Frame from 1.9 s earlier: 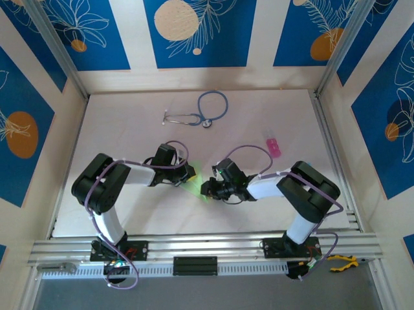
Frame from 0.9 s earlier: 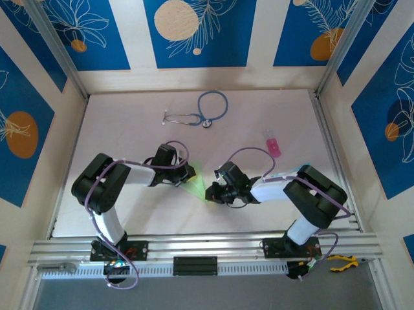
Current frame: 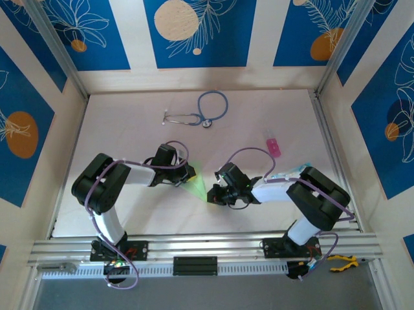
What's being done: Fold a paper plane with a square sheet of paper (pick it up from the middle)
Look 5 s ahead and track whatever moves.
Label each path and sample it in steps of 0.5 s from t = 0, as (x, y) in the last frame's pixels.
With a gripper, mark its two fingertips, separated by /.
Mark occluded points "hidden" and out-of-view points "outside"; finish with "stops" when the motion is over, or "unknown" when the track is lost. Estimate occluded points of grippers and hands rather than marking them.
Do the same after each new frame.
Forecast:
robot's right gripper: (208, 200)/(209, 200) (209, 197)/(211, 198) (196, 188)/(196, 188) (200, 195)/(200, 195) (204, 201)/(204, 201) (200, 193)/(200, 193) (197, 187)/(197, 187) (199, 190)/(199, 190) stops

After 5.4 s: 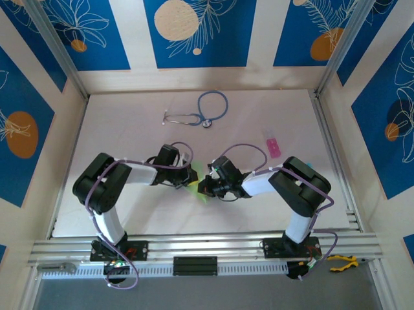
robot's left gripper: (198, 180)/(198, 180) (196, 174)/(196, 174) (190, 165)/(190, 164) (181, 156)/(182, 155) (187, 158)/(188, 157) (191, 174)/(192, 174) (191, 174)/(192, 174) (192, 174)/(192, 174) (192, 174)/(192, 174) (191, 174)/(192, 174) (188, 176)/(188, 176)
robot's right gripper: (199, 191)/(199, 191) (199, 191)/(199, 191) (199, 191)/(199, 191) (199, 191)/(199, 191) (199, 192)/(199, 192) (199, 192)/(199, 192) (193, 184)/(193, 184) (195, 189)/(195, 189) (204, 200)/(204, 200) (207, 205)/(207, 205) (208, 201)/(211, 203)

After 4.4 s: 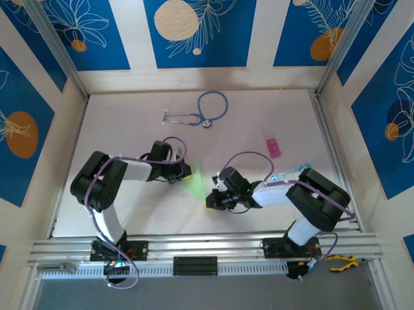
green folded paper: (193, 181) (192, 183) (191, 183) (191, 183) (191, 183) (192, 183) (192, 184) (193, 184) (200, 177) (223, 158) (230, 154)
robot's left gripper: (191, 174)/(192, 174) (188, 176)/(188, 176) (188, 176)/(188, 175) (188, 175)/(188, 175) (188, 175)/(188, 175) (188, 175)/(188, 175) (188, 175)/(188, 175) (188, 175)/(188, 174) (183, 167)/(187, 163) (165, 164)/(173, 161) (151, 164)/(166, 159)
robot's right gripper: (207, 205)/(207, 205) (208, 202)/(212, 203) (207, 202)/(212, 204) (207, 202)/(211, 204) (207, 202)/(211, 204) (207, 198)/(211, 200) (204, 195)/(208, 197) (204, 194)/(206, 195) (212, 192)/(212, 192) (233, 173)/(233, 173) (247, 167)/(248, 167)

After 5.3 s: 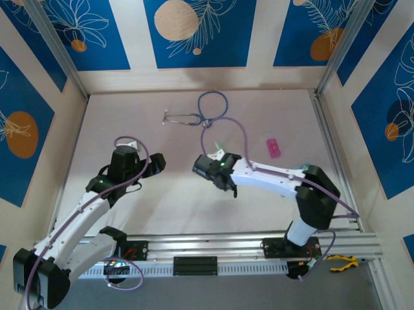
green folded paper: (221, 161) (215, 167) (210, 174) (210, 175) (208, 178) (203, 183) (201, 186) stops
robot's left gripper: (140, 166)/(160, 159) (134, 166)/(154, 159) (144, 166)/(162, 159) (161, 169)/(171, 163) (165, 169)/(172, 165) (173, 170)/(177, 167) (179, 173)/(182, 171) (180, 172)/(183, 170) (180, 172)/(183, 170) (182, 174)/(185, 172) (193, 173)/(197, 171)
robot's right gripper: (236, 172)/(236, 172) (216, 189)/(218, 187) (206, 195)/(212, 190) (214, 182)/(215, 182) (209, 188)/(210, 189) (198, 194)/(199, 195) (199, 184)/(200, 185) (201, 190)/(202, 190) (201, 192)/(202, 193) (204, 186)/(206, 188) (221, 187)/(223, 188)

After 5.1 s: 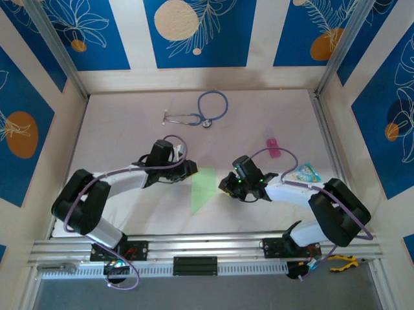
robot's left gripper: (196, 173)/(199, 171) (199, 173)/(201, 172) (197, 178)/(199, 177) (197, 178)/(199, 177) (197, 178)/(199, 177) (197, 178)/(199, 177) (197, 178)/(199, 177) (197, 178)/(199, 177) (195, 177)/(199, 174) (195, 173)/(197, 172) (200, 184)/(201, 183)
robot's right gripper: (221, 187)/(224, 189) (217, 185)/(219, 187) (215, 185)/(220, 190) (212, 186)/(217, 190) (209, 178)/(213, 182) (208, 180)/(211, 183) (209, 179)/(212, 182) (209, 179)/(211, 181) (210, 180)/(210, 180) (219, 178)/(219, 178) (218, 179)/(218, 179)

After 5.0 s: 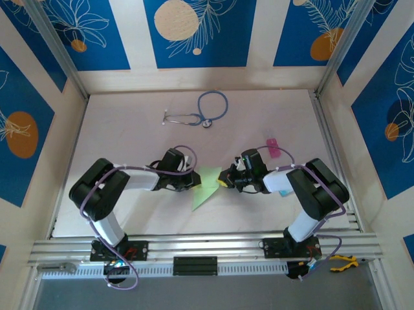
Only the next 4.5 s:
robot's left gripper: (200, 184)/(201, 183) (200, 184)/(201, 183) (200, 184)/(201, 183) (200, 183)/(201, 183) (200, 182)/(201, 182) (198, 177)/(205, 177) (202, 192)/(211, 199) (199, 190)/(206, 196) stops

